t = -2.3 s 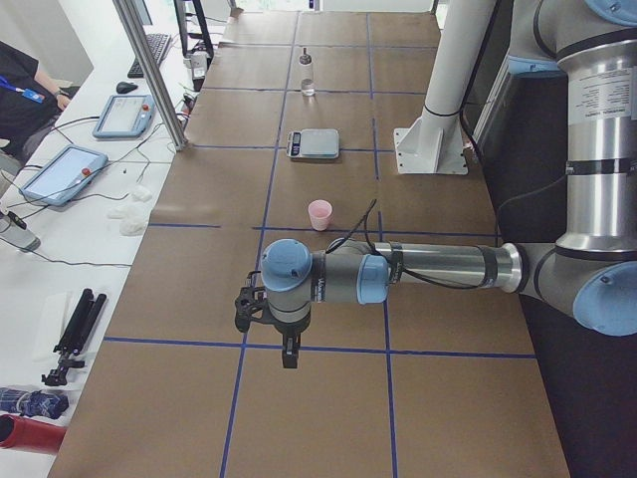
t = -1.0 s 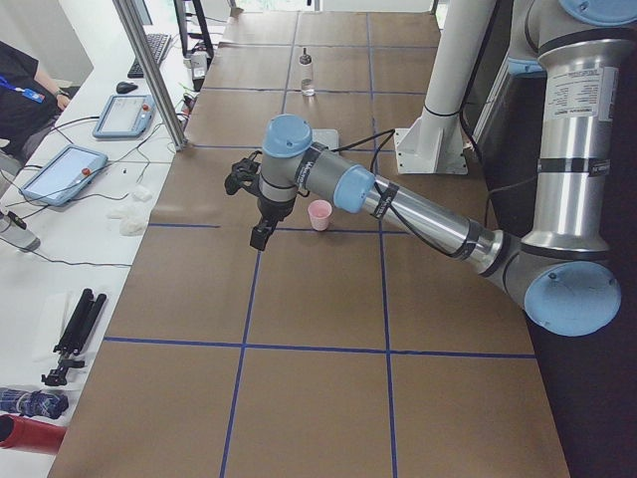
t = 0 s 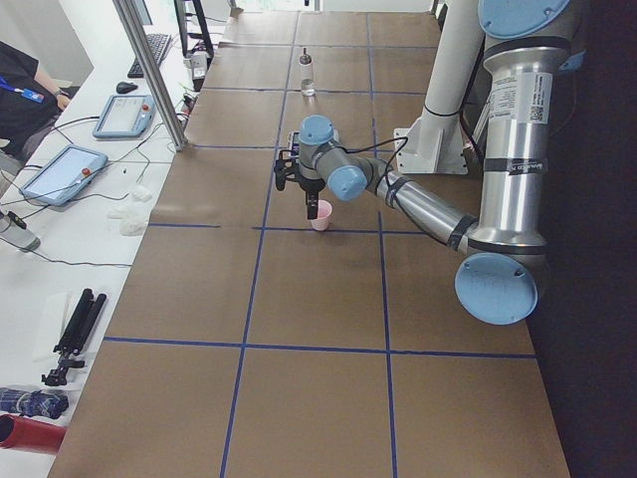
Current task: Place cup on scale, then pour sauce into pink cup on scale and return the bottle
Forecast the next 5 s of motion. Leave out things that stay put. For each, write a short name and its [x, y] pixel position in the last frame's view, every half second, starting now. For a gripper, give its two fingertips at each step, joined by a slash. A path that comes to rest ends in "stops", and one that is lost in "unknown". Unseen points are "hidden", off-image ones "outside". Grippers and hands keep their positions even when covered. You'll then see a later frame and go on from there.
pink cup: [320, 215] [320, 215] [320, 215] [322, 208] [324, 197] [319, 169] [315, 141] [315, 127] [319, 129] stops
robot's left gripper: [311, 218]/[310, 194] [318, 232]/[316, 209] [325, 232]/[324, 211] [326, 227]/[325, 215] [329, 203]/[329, 202] [318, 152]/[318, 152] [319, 131]/[318, 130] [319, 128]/[319, 128] [326, 131]/[325, 130] [328, 132]/[325, 126] [325, 126]/[317, 109]
robot's right gripper: [308, 6]/outside [307, 5]/outside [307, 5]/outside [307, 5]/outside [308, 5]/outside [309, 3]/outside outside [322, 8]/[324, 2] [328, 13]/[330, 6] [330, 16]/[332, 9] [329, 27]/[330, 20]

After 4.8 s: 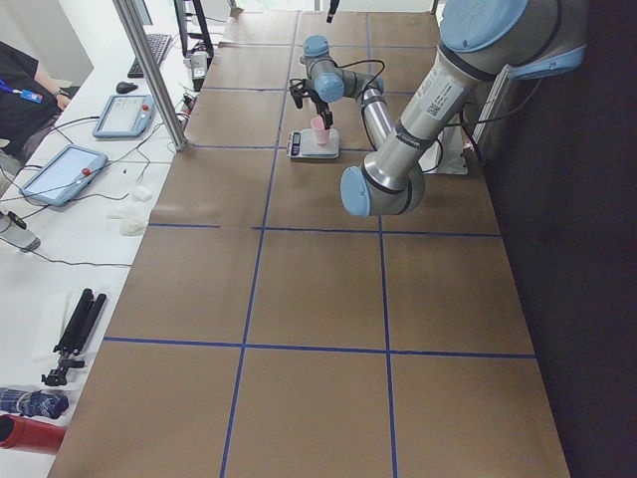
robot's left gripper: [328, 129]/[321, 115] [323, 124]/[317, 105] [318, 130]/[314, 110] [307, 143]/[308, 123] [294, 156]/[298, 136] stops
robot's right gripper: [329, 22]/[331, 15] [328, 38]/[328, 31] [330, 60]/[329, 51] [326, 73]/[325, 63] [321, 80]/[320, 69] [318, 84]/[316, 73] [312, 82]/[311, 69] [308, 81]/[307, 69] [304, 83]/[303, 71] [296, 80]/[296, 72] [291, 72]/[290, 63]

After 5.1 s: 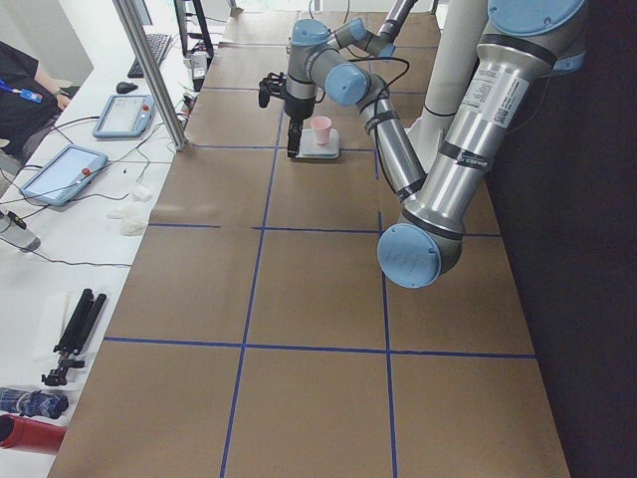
clear glass sauce bottle: hidden hidden hidden hidden [304, 62] [303, 66] [308, 74] [313, 80] [315, 83] stops
robot's left gripper: [291, 157]/[295, 137] [282, 170]/[291, 151] [268, 199]/[286, 181] [249, 243]/[276, 225] [229, 281]/[257, 258] [229, 326]/[254, 299] [229, 334]/[254, 307] stops
robot's right gripper: [291, 71]/[290, 61] [289, 60]/[287, 49] [292, 65]/[288, 51] [299, 73]/[294, 57] [298, 74]/[294, 57] [298, 76]/[295, 60] [304, 86]/[301, 70] [306, 89]/[304, 75] stops

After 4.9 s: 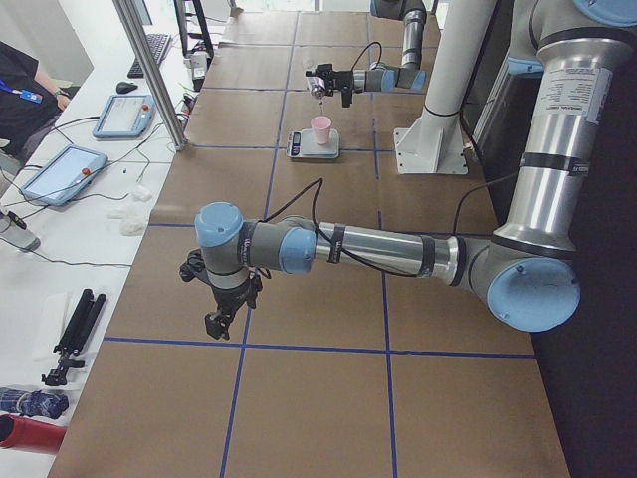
clear glass sauce bottle: [317, 86] [317, 86] [319, 86] [319, 84] [315, 78] [316, 76] [310, 72] [304, 69] stops
robot's left gripper: [227, 336]/[251, 308] [226, 336]/[251, 308] [226, 335]/[251, 307] [225, 334]/[250, 306] [223, 332]/[248, 305] [223, 319]/[249, 292] [224, 310]/[250, 283] [225, 300]/[251, 275] [225, 299]/[251, 273] [224, 295]/[251, 270] [224, 293]/[251, 269]
robot's right gripper: [308, 86]/[306, 75] [308, 86]/[306, 74] [308, 85]/[307, 73] [309, 85]/[307, 70] [310, 88]/[308, 71] [310, 85]/[308, 69] [306, 83]/[303, 69] [297, 73]/[296, 62] [293, 70]/[293, 62] [293, 73]/[295, 65] [294, 77]/[296, 68]

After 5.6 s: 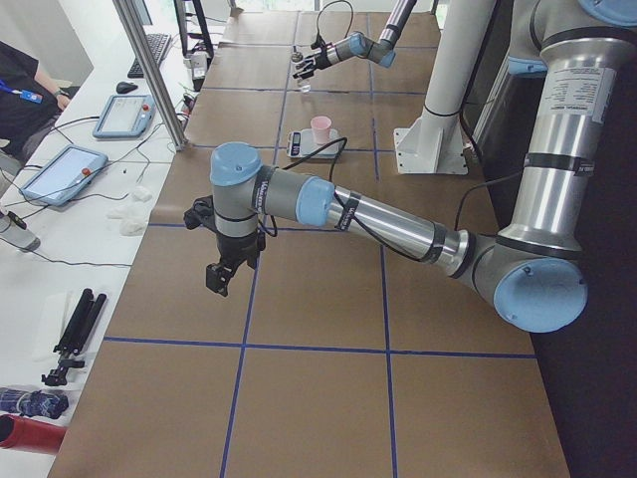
robot's right gripper: [295, 76]/[297, 68] [295, 76]/[297, 68] [296, 78]/[298, 70] [298, 79]/[300, 68] [305, 79]/[306, 67] [322, 77]/[321, 65] [329, 60]/[328, 46] [326, 43]/[325, 28] [312, 31]/[309, 15] [299, 17]/[294, 4] [306, 5]/outside

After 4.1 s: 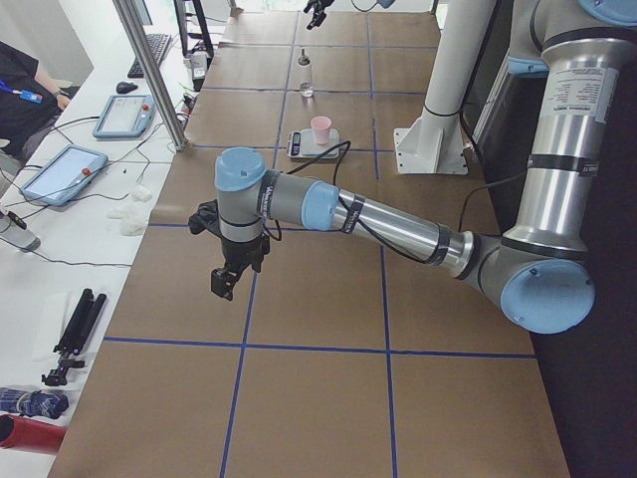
robot's left gripper: [229, 297]/[256, 272] [233, 298]/[259, 273] [234, 302]/[260, 276] [252, 331]/[273, 301] [278, 362]/[294, 328] [280, 369]/[297, 334] [271, 369]/[290, 335] [269, 370]/[288, 336] [268, 372]/[286, 337] [269, 374]/[283, 337] [254, 368]/[268, 331]
robot's right gripper: [309, 28]/[306, 13] [300, 14]/[294, 3] [308, 3]/outside [313, 1]/outside [314, 4]/outside [318, 8]/[314, 0] [318, 7]/outside [317, 5]/outside stops

